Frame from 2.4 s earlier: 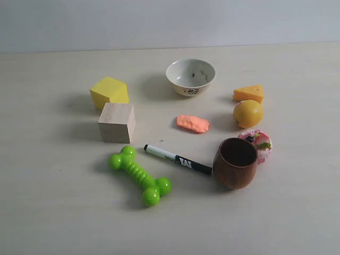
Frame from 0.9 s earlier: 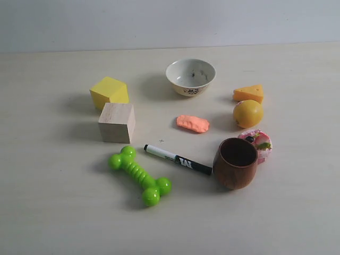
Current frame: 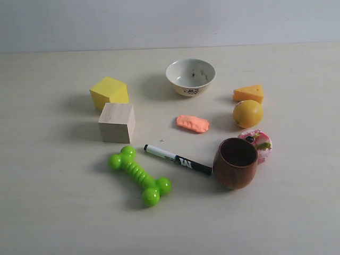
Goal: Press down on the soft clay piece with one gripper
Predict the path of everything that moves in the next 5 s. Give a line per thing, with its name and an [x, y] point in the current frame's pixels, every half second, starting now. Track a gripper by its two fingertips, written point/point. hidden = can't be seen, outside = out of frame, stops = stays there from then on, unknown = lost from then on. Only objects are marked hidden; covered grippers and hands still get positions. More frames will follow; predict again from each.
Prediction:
robot's left gripper: outside [4, 35]/[5, 35] [54, 45]/[55, 45] [123, 73]/[124, 73] [174, 89]/[175, 89] [193, 118]/[194, 119] [200, 111]/[200, 111] [202, 107]/[202, 107] [197, 120]/[198, 120] [193, 118]/[194, 118] [194, 123]/[195, 123]

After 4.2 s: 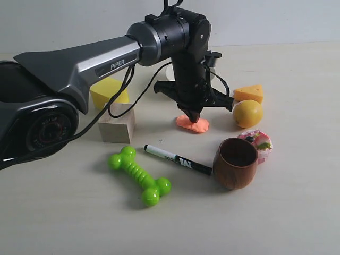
robot's left gripper: [197, 120]/[197, 120] [193, 120]/[193, 120] [194, 123]/[195, 124] [195, 126]/[195, 127] [194, 132]/[194, 132] [194, 128]/[195, 128] [195, 125]/[195, 125] [195, 125]/[195, 125] [189, 122]/[200, 126] stops

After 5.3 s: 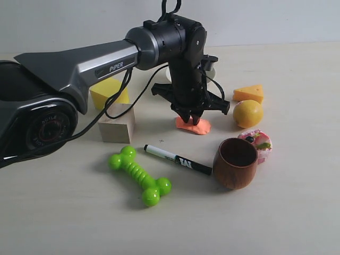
robot's left gripper: [188, 122]/[199, 125] [188, 122]/[191, 123] [188, 122]/[190, 123] [188, 121]/[190, 122] [184, 117]/[195, 121] [192, 93]/[192, 93] [177, 80]/[177, 80] [82, 71]/[82, 71] outside outside outside

